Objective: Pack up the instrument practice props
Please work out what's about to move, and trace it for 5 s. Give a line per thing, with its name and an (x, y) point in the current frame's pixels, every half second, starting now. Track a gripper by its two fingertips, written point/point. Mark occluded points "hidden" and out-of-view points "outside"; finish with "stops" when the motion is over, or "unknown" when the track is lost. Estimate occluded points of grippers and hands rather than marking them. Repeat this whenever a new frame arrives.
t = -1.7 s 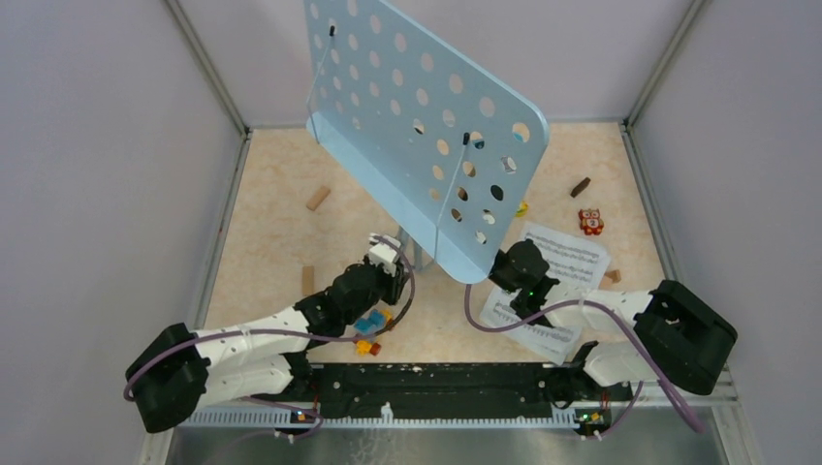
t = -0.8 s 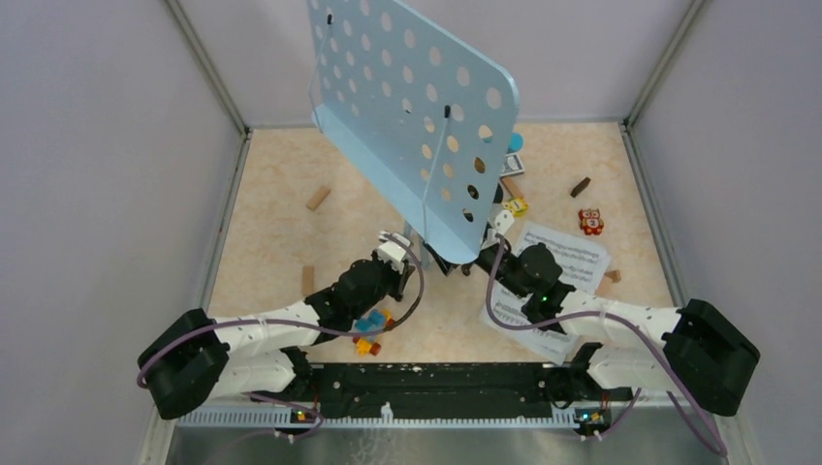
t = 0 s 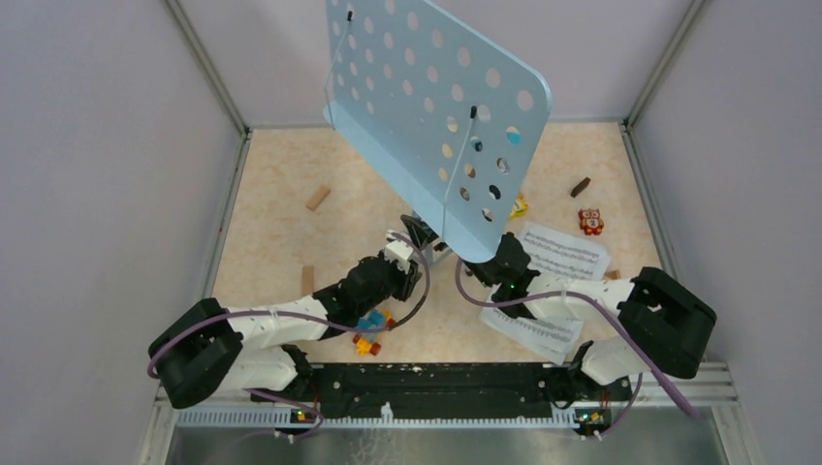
light blue perforated music stand: (437, 126) (430, 130) (434, 130) (444, 128) (453, 128) (453, 126) (397, 137) (333, 167) (302, 173) (287, 150) (292, 149)
robot's left gripper: (411, 266)/(422, 274) (395, 268)/(423, 286) (398, 254)/(428, 273) (411, 244)/(442, 263) (413, 240)/(442, 264) (423, 247)/(440, 261) (405, 255)/(424, 264) (382, 264)/(400, 264) (367, 260)/(386, 255) (364, 257)/(397, 252) (368, 252)/(400, 249)
robot's right gripper: (404, 214)/(432, 198) (404, 210)/(419, 200) (393, 225)/(405, 211) (405, 218)/(417, 206) (400, 228)/(411, 216) (402, 231)/(414, 220) (377, 219)/(390, 210) (348, 221)/(361, 213) (327, 228)/(338, 219) (328, 210)/(338, 200) (332, 206)/(343, 196)

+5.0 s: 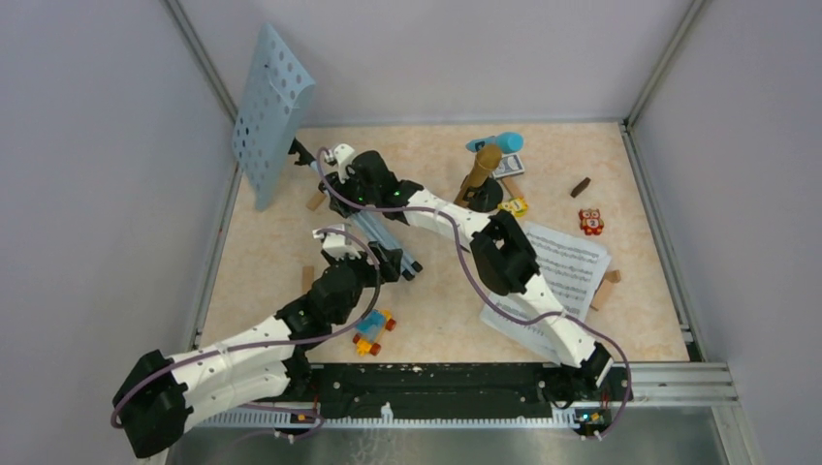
gold microphone: (477, 179) (477, 179) (477, 179) (477, 179) (477, 179) (477, 179) (477, 179) (477, 179) (477, 179) (472, 179) (462, 210)
black round-base microphone stand: (477, 221) (477, 221) (477, 221) (477, 221) (477, 221) (477, 221) (477, 221) (477, 221) (477, 221) (475, 221) (463, 254)
robot's left gripper: (368, 252)/(400, 249) (361, 248)/(392, 248) (354, 245)/(385, 244) (340, 237)/(373, 235) (331, 232)/(366, 231) (363, 221)/(399, 238) (384, 237)/(414, 262) (393, 247)/(419, 275) (391, 247)/(416, 275) (393, 249)/(416, 278) (397, 244)/(422, 277)
robot's right gripper: (332, 206)/(343, 196) (331, 208)/(342, 198) (342, 212)/(360, 193) (353, 174)/(380, 156) (420, 171)/(461, 154) (490, 237)/(528, 213) (480, 255)/(510, 228) (478, 233)/(502, 204) (477, 203)/(495, 171) (472, 199)/(479, 179) (467, 204)/(469, 200)

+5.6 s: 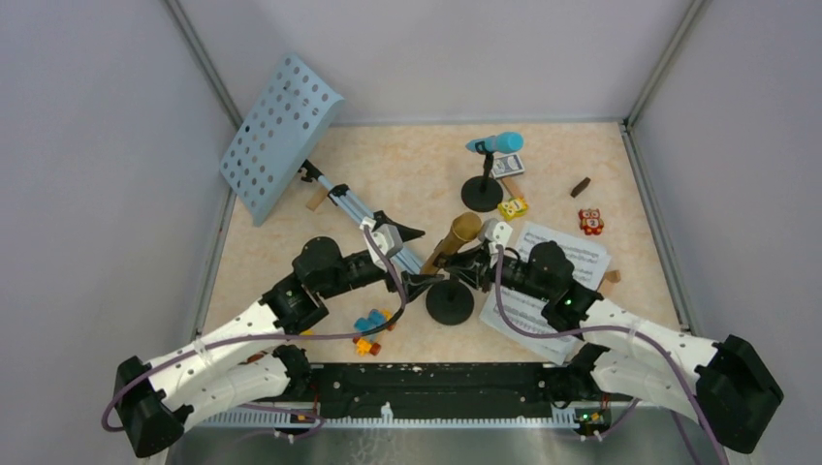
gold microphone: (450, 247) (451, 259) (452, 266) (452, 266) (454, 265) (456, 263) (454, 264) (458, 256) (460, 187) (418, 201) (369, 245)
black round-base microphone stand: (450, 292) (453, 298) (455, 302) (455, 302) (455, 302) (455, 302) (454, 302) (453, 299) (453, 298) (458, 270) (454, 226)
robot's left gripper: (426, 234)/(444, 274) (441, 240)/(453, 283) (455, 252)/(463, 287) (461, 256)/(467, 285) (465, 255)/(469, 276) (467, 256)/(470, 272) (463, 254)/(466, 271) (466, 246)/(471, 262) (482, 196)/(488, 216) (394, 146)/(410, 162) (371, 224)/(384, 233)
robot's right gripper: (447, 262)/(449, 258) (450, 278)/(452, 273) (450, 281)/(452, 276) (450, 281)/(452, 276) (449, 282)/(451, 277) (450, 281)/(452, 276) (449, 282)/(451, 277) (448, 280)/(450, 275) (449, 277)/(452, 272) (453, 264)/(456, 260) (450, 198)/(454, 195)

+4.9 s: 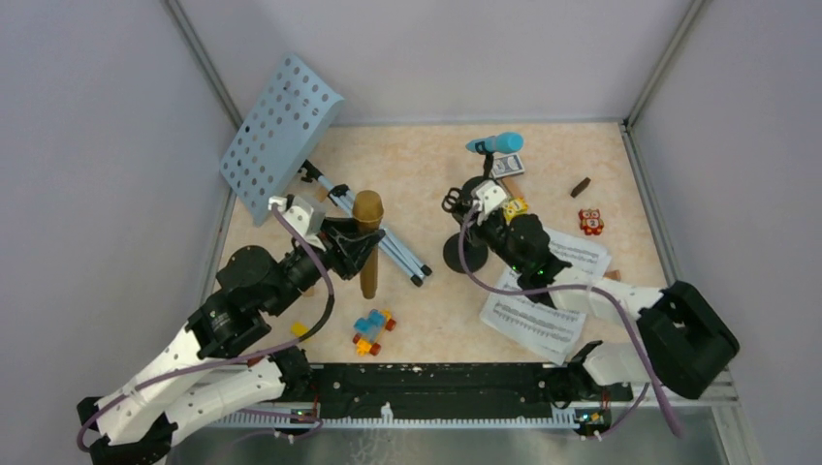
gold microphone: (369, 240) (372, 269) (380, 277) (430, 280) (462, 275) (443, 271) stops
black round-base microphone stand: (462, 238) (416, 186) (403, 175) stops
robot's left gripper: (372, 219)/(385, 229) (374, 250)/(387, 256) (375, 255)/(387, 259) (437, 259)/(448, 265) (467, 251)/(479, 254) (438, 250)/(453, 252) (420, 243)/(453, 244) (419, 234)/(454, 238) (416, 251)/(444, 261) (406, 253)/(432, 263) (399, 253)/(427, 262)
robot's right gripper: (457, 210)/(461, 207) (400, 154)/(404, 151) (395, 162)/(417, 144) (470, 189)/(500, 178) (501, 261)/(530, 257) (501, 265)/(529, 264) (494, 261)/(521, 259) (485, 223)/(515, 214) (478, 178)/(505, 168) (474, 172)/(493, 164) (474, 154)/(478, 151)

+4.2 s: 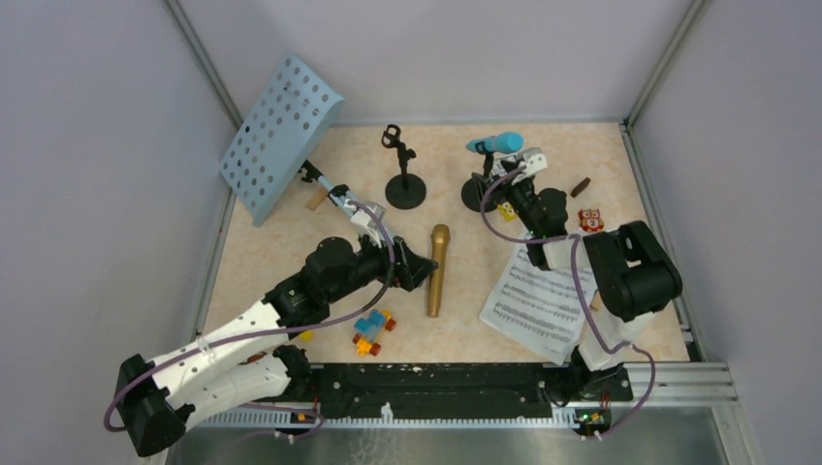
blue microphone: (497, 143) (494, 138) (492, 134) (492, 141) (500, 192) (482, 223) (480, 238) (481, 238) (483, 239) (488, 239) (490, 238)
black round-base microphone stand: (483, 182) (481, 180) (478, 178) (480, 184) (493, 228) (475, 259) (468, 267) stops
robot's left gripper: (411, 252)/(437, 262) (404, 253)/(431, 263) (397, 255)/(425, 264) (389, 252)/(418, 263) (381, 247)/(410, 266) (378, 247)/(405, 271) (384, 251)/(410, 277) (403, 245)/(428, 275) (419, 247)/(443, 273) (433, 253)/(457, 275) (447, 261)/(473, 281)
robot's right gripper: (475, 172)/(501, 161) (473, 166)/(487, 160) (472, 154)/(477, 152) (477, 139)/(482, 136) (484, 212)/(489, 207) (462, 239)/(466, 234) (458, 245)/(472, 221) (479, 255)/(498, 228) (476, 245)/(495, 222) (474, 239)/(492, 216) (478, 234)/(489, 220)

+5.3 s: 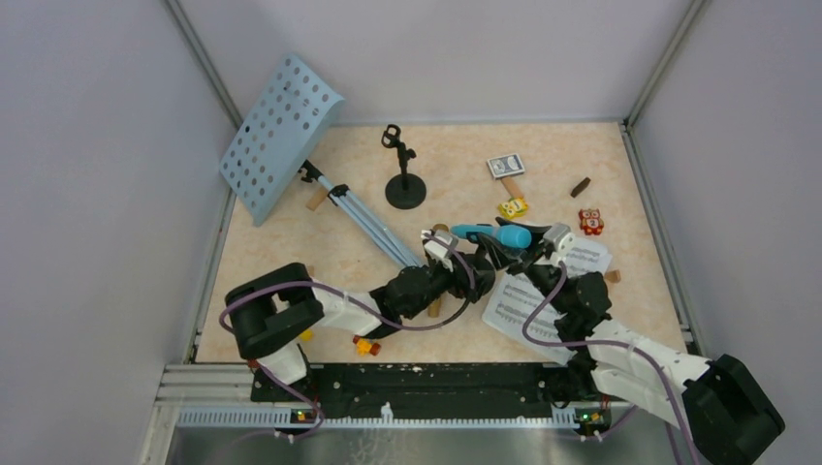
blue microphone: (493, 235) (496, 235) (497, 236) (508, 240) (518, 245) (573, 238) (593, 236) (579, 239) (556, 246) (515, 258) (488, 270)
black round-base microphone stand: (473, 267) (474, 267) (475, 267) (483, 271) (492, 275) (491, 273) (483, 246) (471, 202) (463, 172) stops
robot's left gripper: (465, 254)/(493, 271) (480, 241)/(503, 253) (488, 242)/(498, 248) (496, 247)/(506, 255) (504, 248)/(513, 256) (503, 243)/(511, 249) (494, 233)/(503, 238) (466, 159)/(474, 162) (459, 146)/(486, 158) (448, 166)/(480, 179) (405, 188)/(441, 201)
robot's right gripper: (482, 230)/(495, 219) (484, 231)/(497, 221) (485, 233)/(497, 223) (496, 245)/(509, 234) (505, 248)/(519, 237) (523, 235)/(537, 222) (630, 225)/(650, 210) (574, 228)/(592, 218) (534, 224)/(551, 220) (503, 240)/(519, 240) (474, 253)/(488, 253)

